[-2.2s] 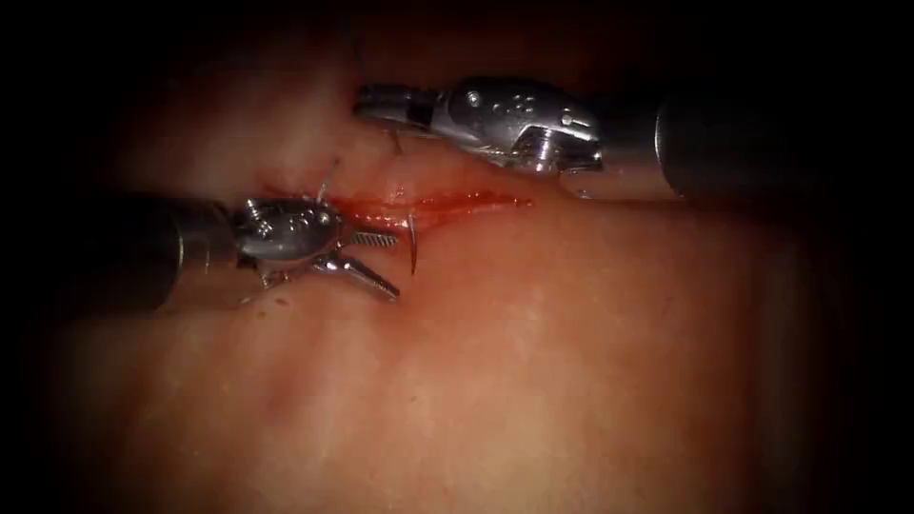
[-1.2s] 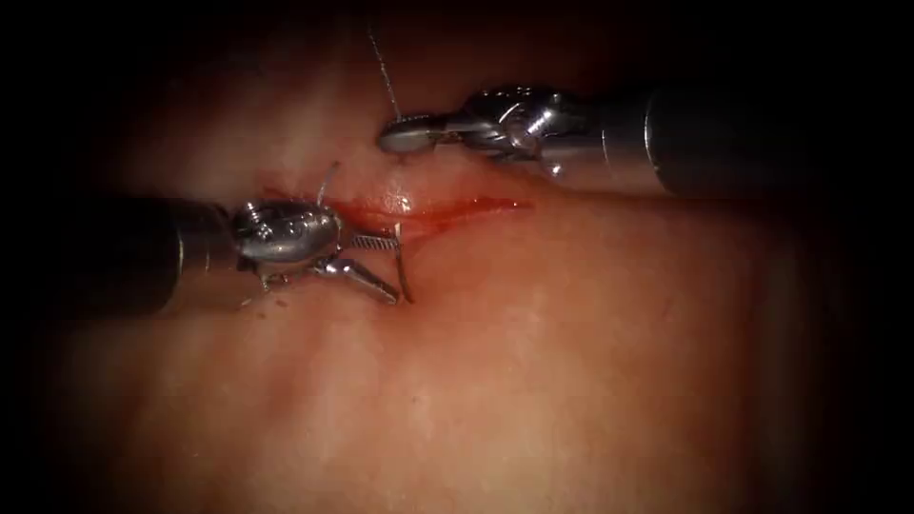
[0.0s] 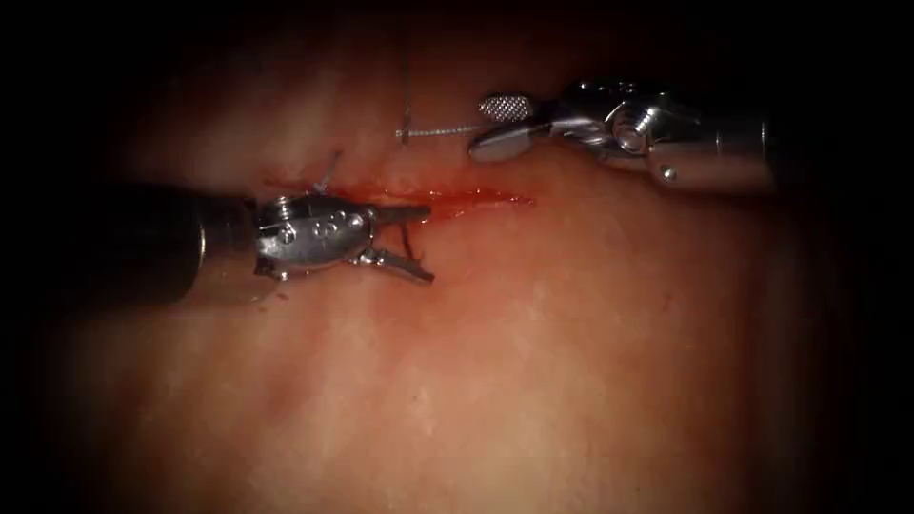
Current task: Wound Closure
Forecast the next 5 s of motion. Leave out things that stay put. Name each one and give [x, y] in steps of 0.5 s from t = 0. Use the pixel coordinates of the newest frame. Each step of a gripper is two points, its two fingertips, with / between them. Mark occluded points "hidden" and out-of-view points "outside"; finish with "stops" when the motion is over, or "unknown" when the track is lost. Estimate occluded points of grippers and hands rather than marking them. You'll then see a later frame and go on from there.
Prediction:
curved suture needle: [404, 208] [402, 164] [400, 120] [408, 106] [433, 138] [442, 175] [442, 184] [440, 185] stops
left gripper: [430, 213]/[433, 278] [426, 184]/[431, 233] [422, 155]/[428, 188] [430, 154]/[435, 179] [457, 196]/[456, 224] [462, 236]/[459, 261] [461, 246]/[459, 271] [460, 249]/[457, 273] [454, 248]/[451, 272] [433, 234]/[430, 253] [412, 220]/[409, 234]
right gripper: [480, 106]/[468, 153] [489, 106]/[480, 151] [499, 107]/[491, 148] [506, 110]/[502, 143] [511, 119]/[511, 134] [466, 132]/[477, 159] [442, 138]/[454, 164] [424, 143]/[433, 163] [411, 144]/[418, 160] [419, 130]/[423, 146] [427, 116]/[427, 132]

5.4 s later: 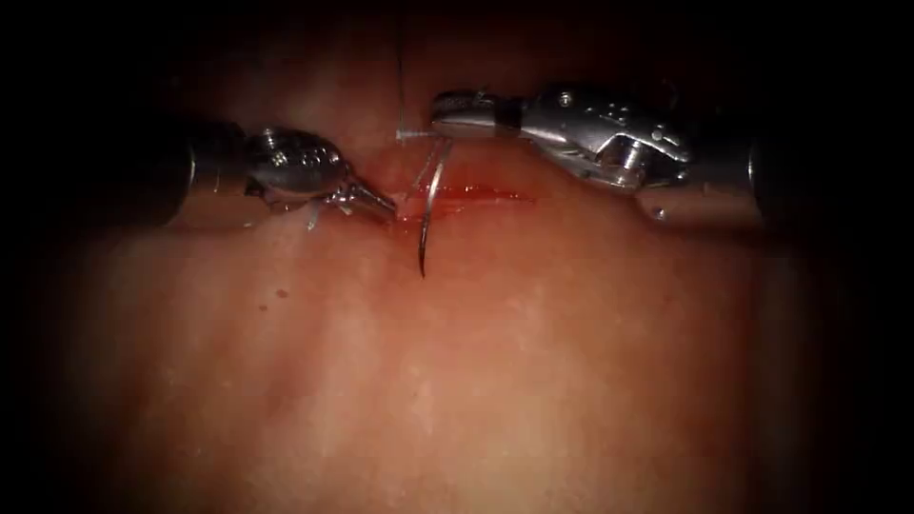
curved suture needle: [433, 188] [430, 179] [427, 170] [422, 162] [413, 156] [403, 150] [390, 158] [401, 164] [400, 170] [396, 176] [394, 176]
left gripper: [396, 208]/[393, 218] [384, 210]/[380, 220] [373, 212]/[367, 222] [366, 211]/[360, 221] [369, 206]/[362, 216] [371, 201]/[364, 211] stops
right gripper: [433, 104]/[431, 121] [433, 94]/[431, 111] [434, 84]/[431, 100] [431, 76]/[428, 92] [423, 69]/[419, 85] [414, 61]/[410, 78] [397, 69]/[392, 87] [395, 78]/[394, 97] [392, 88]/[391, 108] [387, 99]/[386, 120] [380, 91]/[378, 113]

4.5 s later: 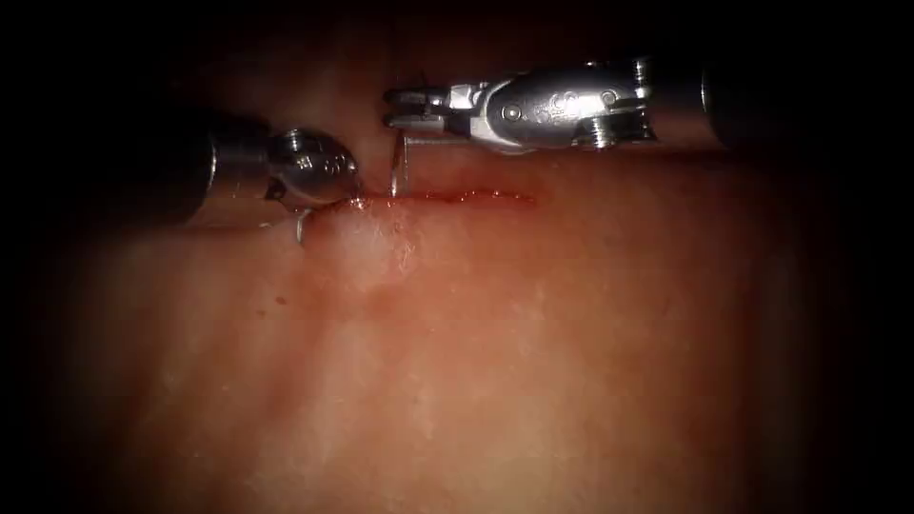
left gripper: [366, 198]/[358, 210] [366, 198]/[358, 210] [366, 198]/[358, 210] [364, 198]/[357, 210] [364, 198]/[357, 209] [364, 197]/[357, 209] [364, 212]/[358, 224] [363, 248]/[359, 261] [373, 318]/[368, 333] [391, 324]/[387, 338] [391, 321]/[387, 335]
right gripper: [387, 99]/[386, 120] [380, 91]/[378, 113] [366, 103]/[364, 121] [366, 96]/[364, 113] [367, 91]/[365, 108] [368, 86]/[365, 103] [369, 81]/[366, 99] [370, 78]/[369, 95] [371, 76]/[370, 93] [369, 80]/[368, 96] [367, 89]/[366, 105]

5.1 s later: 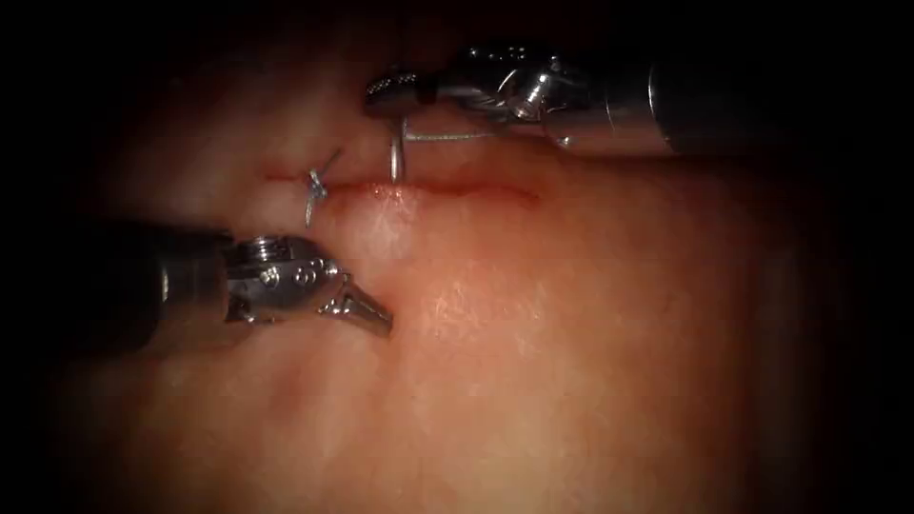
curved suture needle: [397, 171] [396, 177] [396, 193] [391, 202] [387, 211] [382, 214] [380, 212] [379, 207] [377, 207] [376, 208] [379, 224]
left gripper: [391, 320]/[387, 334] [386, 317]/[381, 330] [380, 317]/[376, 330] [374, 310]/[369, 324] [368, 304]/[362, 318] [366, 303]/[360, 317] [365, 301]/[359, 314] [362, 284]/[358, 313] [376, 266]/[370, 353] [411, 251]/[411, 317] [419, 275]/[421, 297]
right gripper: [367, 91]/[366, 107] [364, 99]/[363, 114] [358, 126]/[360, 141] [366, 134]/[365, 165] [374, 142]/[369, 188] [371, 137]/[367, 183] [374, 114]/[364, 158] [416, 95]/[406, 139] [452, 95]/[446, 153] [456, 123]/[451, 184] [454, 132]/[448, 192]

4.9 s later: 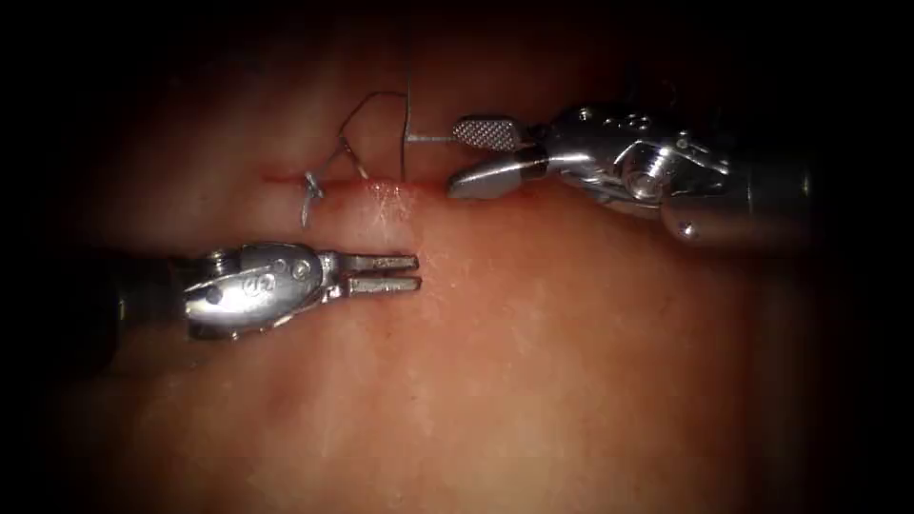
curved suture needle: [374, 208] [397, 284] [372, 201] [346, 117] [325, 48] [321, 36] [306, 20] [287, 51] [264, 94] [199, 86] [163, 70]
blue-grey suture thread: [446, 128] [450, 138] [448, 132] [447, 125] [446, 119] [446, 117] [440, 114] [443, 121] [423, 161] [415, 156] [414, 143]
left gripper: [417, 261]/[420, 284] [426, 330]/[424, 348] [393, 246]/[393, 267] [361, 162]/[361, 185] [335, 91]/[335, 118] [334, 77]/[333, 106] [311, 56]/[308, 86] [286, 101]/[284, 133] [270, 165]/[269, 196] [197, 149]/[194, 176] [153, 124]/[150, 149]
right gripper: [454, 130]/[448, 190] [454, 141]/[447, 200] [449, 168]/[444, 228] [443, 194]/[442, 256] [431, 215]/[432, 277] [394, 214]/[391, 270] [376, 233]/[370, 268] [398, 248]/[397, 264] [357, 345]/[357, 361] [393, 326]/[395, 377] [426, 255]/[421, 328]

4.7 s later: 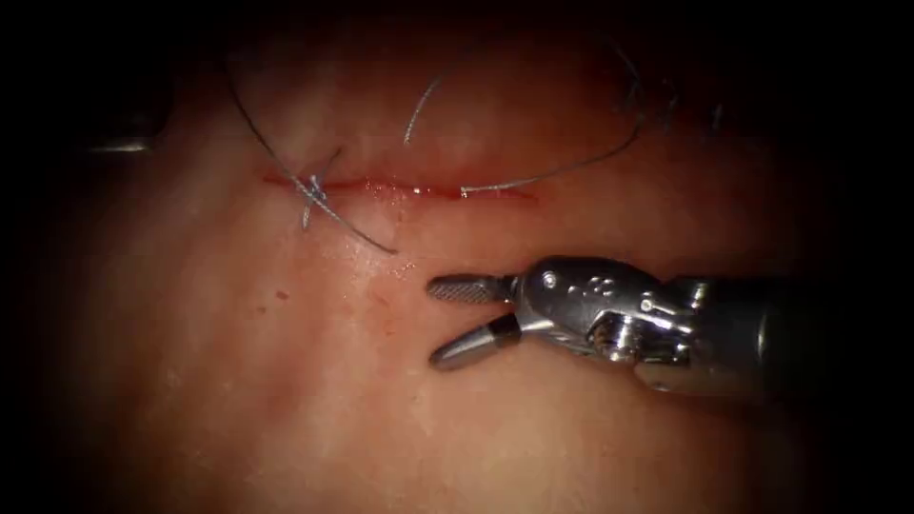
curved suture needle: [161, 69] [165, 72] [184, 83] [197, 94] [223, 111] [228, 120] [209, 108] [214, 110] [215, 112] stops
blue-grey suture thread: [414, 143] [414, 143] [414, 143] [414, 143] [407, 183] [386, 204] [360, 181] [360, 178] [368, 186] [375, 194] [382, 226]
left gripper: [151, 121]/[149, 146] [156, 127]/[153, 152] [179, 140]/[179, 166] [194, 151]/[193, 178] [225, 182]/[225, 209] [230, 194]/[230, 220] [208, 172]/[208, 196] [214, 173]/[214, 197] [217, 176]/[216, 200] [219, 179]/[218, 203] [222, 181]/[221, 206]
right gripper: [428, 287]/[431, 361] [422, 236]/[413, 308] [386, 216]/[371, 287] [378, 254]/[377, 268] [407, 364]/[407, 380] [441, 412]/[444, 457] [472, 340]/[473, 424] [448, 238]/[433, 314] [435, 274]/[424, 324] [421, 310]/[416, 334] [426, 386]/[424, 396]

